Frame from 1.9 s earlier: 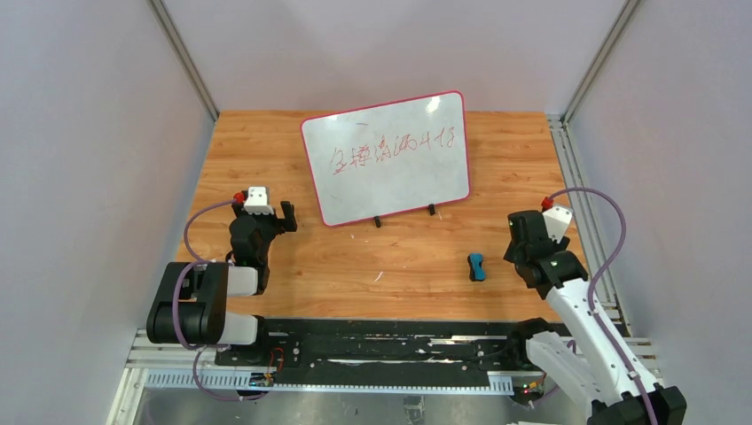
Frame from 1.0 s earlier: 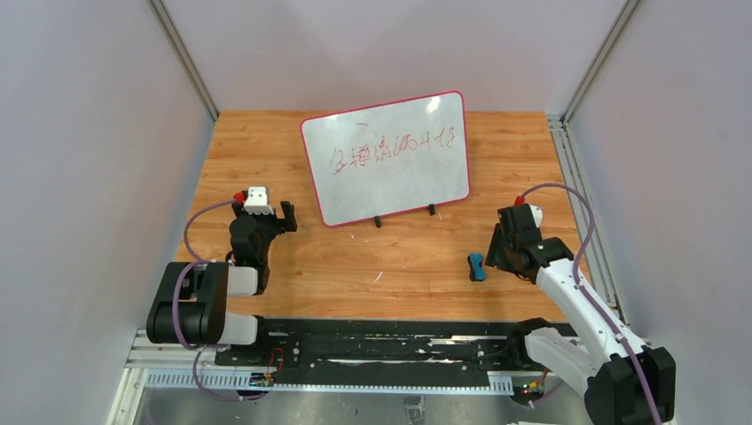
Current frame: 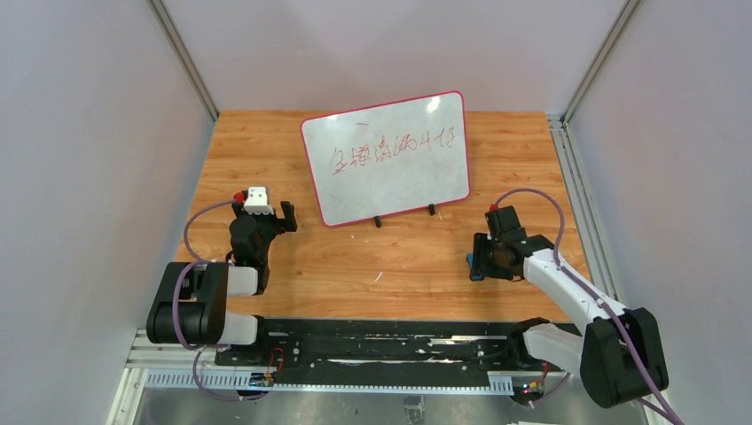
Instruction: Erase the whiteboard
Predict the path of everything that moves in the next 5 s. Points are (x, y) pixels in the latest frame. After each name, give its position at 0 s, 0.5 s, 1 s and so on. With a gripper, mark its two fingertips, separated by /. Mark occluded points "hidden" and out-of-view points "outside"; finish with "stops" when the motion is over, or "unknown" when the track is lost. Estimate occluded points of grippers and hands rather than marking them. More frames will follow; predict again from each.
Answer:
blue eraser: (476, 267) (476, 267) (477, 267) (477, 267) (475, 259) (475, 236) (475, 222) (477, 223) stops
left gripper: (286, 202)/(293, 207) (286, 202)/(293, 207) (286, 202)/(293, 207) (286, 202)/(293, 207) (286, 202)/(293, 207) (286, 202)/(293, 207) (286, 202)/(294, 207) (290, 205)/(299, 208) (286, 205)/(297, 209) (286, 169)/(302, 180) (300, 160)/(312, 172)
right gripper: (471, 269)/(485, 270) (471, 265)/(484, 267) (471, 265)/(484, 267) (472, 265)/(483, 267) (471, 257)/(482, 260) (471, 235)/(482, 239) (471, 221)/(482, 225) (474, 222)/(484, 226) stops

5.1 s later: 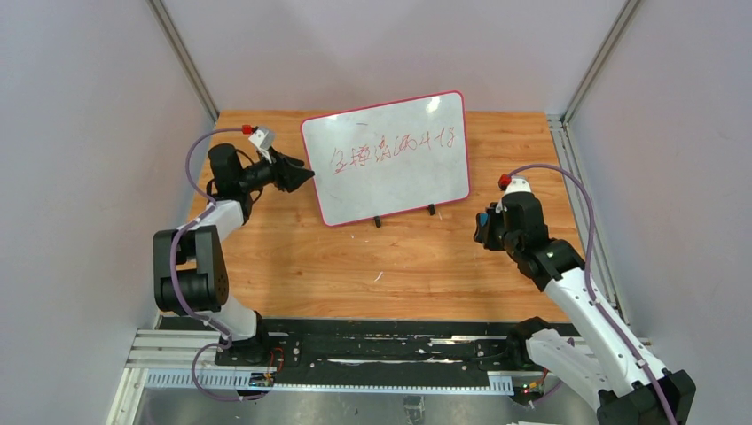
blue eraser: (482, 228) (482, 228) (483, 228) (481, 229) (481, 227) (481, 225) (481, 224) (473, 192) (464, 150) (450, 127) (444, 128)
left gripper: (304, 162)/(315, 174) (310, 156)/(317, 165) (309, 153)/(316, 161) (311, 150)/(317, 158) (317, 144)/(320, 149) (319, 143)/(321, 148) (319, 147)/(320, 152) stops
right gripper: (477, 227)/(488, 230) (477, 227)/(488, 230) (478, 227)/(489, 230) (477, 228)/(488, 231) (477, 226)/(488, 230) (477, 224)/(487, 227) (476, 223)/(487, 227) (469, 191)/(479, 194) (460, 149)/(470, 151) (447, 127)/(456, 128) (441, 128)/(450, 128)

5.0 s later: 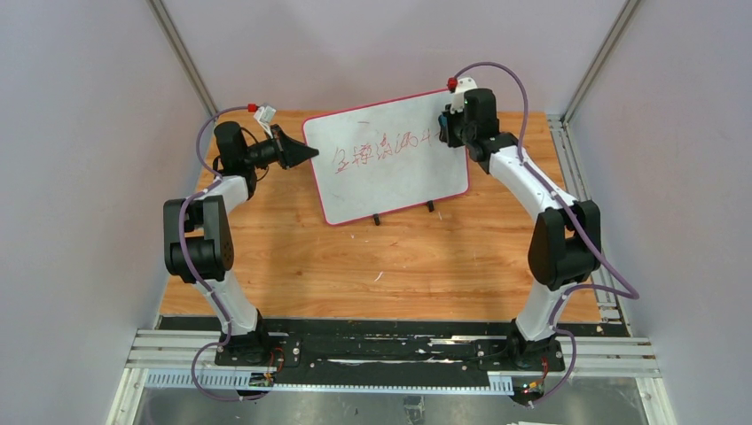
blue eraser: (444, 128) (439, 131) (457, 128) (446, 133) (442, 137) (457, 137) (433, 140) (420, 126) (434, 124) (402, 135) (410, 133)
right gripper: (441, 128)/(450, 128) (436, 132)/(445, 131) (453, 128)/(463, 128) (442, 133)/(452, 133) (438, 137)/(448, 137) (454, 137)/(463, 138) (429, 140)/(439, 140) (417, 126)/(426, 126) (430, 124)/(440, 125) (398, 136)/(408, 134) (406, 134)/(416, 132)

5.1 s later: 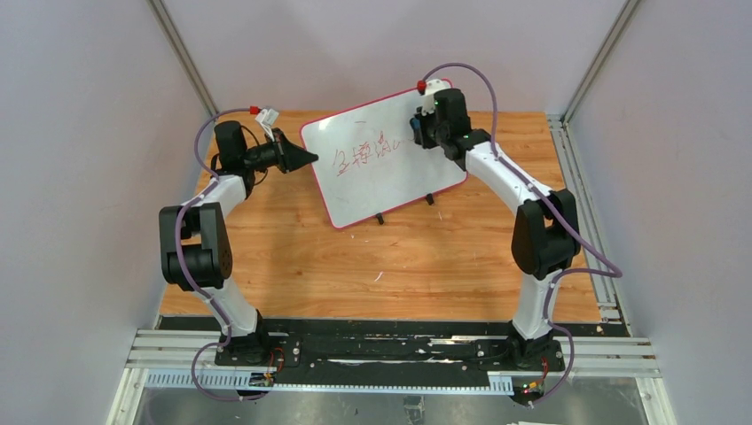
blue eraser: (417, 130) (424, 133) (399, 144) (401, 144) (418, 136) (368, 144) (383, 136) (406, 128) (377, 152) (370, 157) (397, 143)
right gripper: (414, 131)/(423, 129) (421, 133)/(430, 133) (395, 146)/(405, 143) (398, 145)/(407, 143) (414, 136)/(424, 136) (364, 145)/(374, 143) (379, 137)/(388, 135) (403, 129)/(412, 127) (374, 153)/(383, 150) (367, 159)/(376, 156) (394, 144)/(403, 142)

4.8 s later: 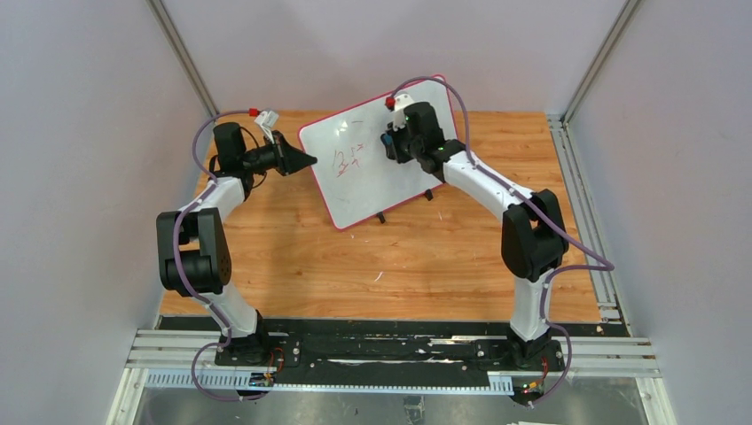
blue eraser: (389, 146) (406, 140) (351, 154) (344, 159) (380, 135) (364, 141) (328, 164) (349, 150) (378, 141) (353, 160) (334, 179)
right gripper: (385, 147)/(395, 144) (403, 141)/(412, 139) (347, 155)/(357, 151) (341, 161)/(350, 157) (377, 136)/(386, 132) (360, 142)/(370, 138) (325, 167)/(334, 162) (345, 151)/(355, 148) (375, 142)/(384, 139) (350, 161)/(359, 157) (330, 182)/(340, 177)

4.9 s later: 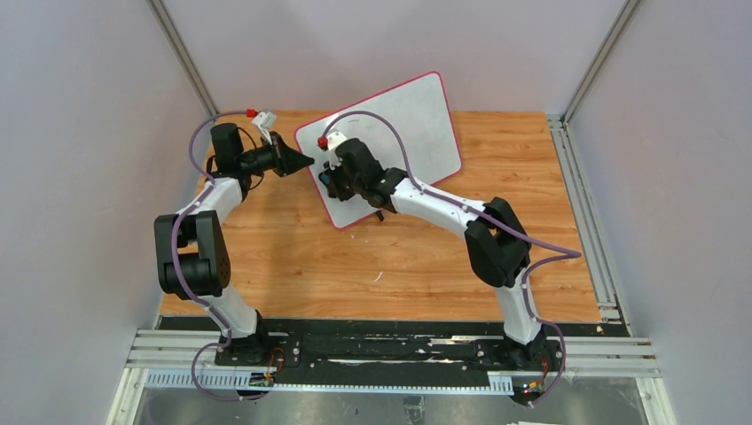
blue eraser: (329, 183) (366, 155) (382, 147) (329, 186) (355, 148) (392, 124) (350, 145) (341, 172) (441, 159) (495, 223) (488, 235)
right gripper: (325, 186)/(335, 181) (363, 156)/(372, 153) (379, 148)/(388, 145) (325, 188)/(335, 184) (351, 150)/(360, 146) (389, 125)/(398, 123) (346, 147)/(356, 142) (338, 175)/(347, 170) (438, 159)/(447, 158) (491, 222)/(501, 223) (483, 233)/(493, 235)

